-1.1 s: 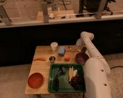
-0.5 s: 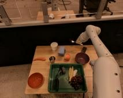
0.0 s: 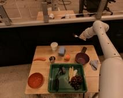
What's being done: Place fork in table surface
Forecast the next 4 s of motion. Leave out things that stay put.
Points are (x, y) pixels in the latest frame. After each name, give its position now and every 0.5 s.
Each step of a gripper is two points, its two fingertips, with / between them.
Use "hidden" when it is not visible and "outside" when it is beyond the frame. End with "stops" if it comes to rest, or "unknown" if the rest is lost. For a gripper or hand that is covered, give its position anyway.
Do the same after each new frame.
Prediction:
metal fork with pale handle: (79, 37) (80, 37) (77, 42) (76, 47) (75, 51) (74, 53) (73, 53) stops
robot's right gripper: (80, 38)/(80, 38) (81, 37)/(81, 37) (78, 42)/(79, 41) (77, 48)/(77, 47) (76, 51)/(76, 51) (75, 52)/(75, 51) (74, 56)/(73, 50) (73, 57)/(73, 48) (73, 55)/(73, 47)

